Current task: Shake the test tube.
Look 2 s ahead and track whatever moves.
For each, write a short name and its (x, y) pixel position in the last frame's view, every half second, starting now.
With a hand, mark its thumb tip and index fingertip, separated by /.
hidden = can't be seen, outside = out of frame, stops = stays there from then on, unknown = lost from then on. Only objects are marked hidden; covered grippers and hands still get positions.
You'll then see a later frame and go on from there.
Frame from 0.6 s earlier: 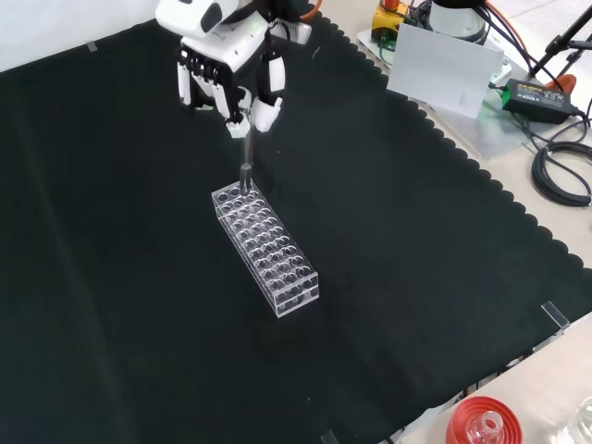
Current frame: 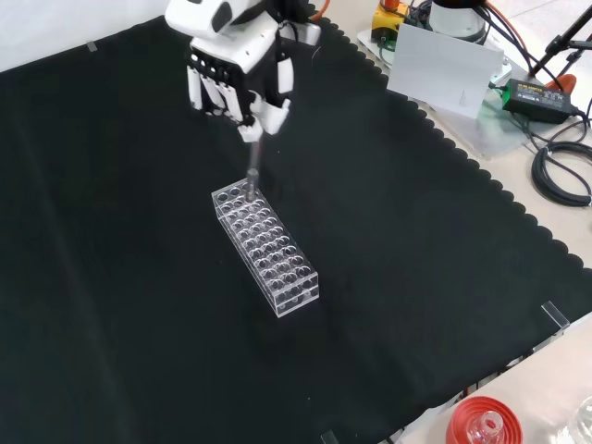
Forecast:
clear glass test tube: (256, 159) (258, 163) (251, 159) (207, 127) (257, 177)
white five-fingered robot hand: (265, 121)/(253, 135) (268, 125)/(256, 140) (261, 123)/(248, 137) (217, 94)/(204, 107) (265, 140)/(252, 154)

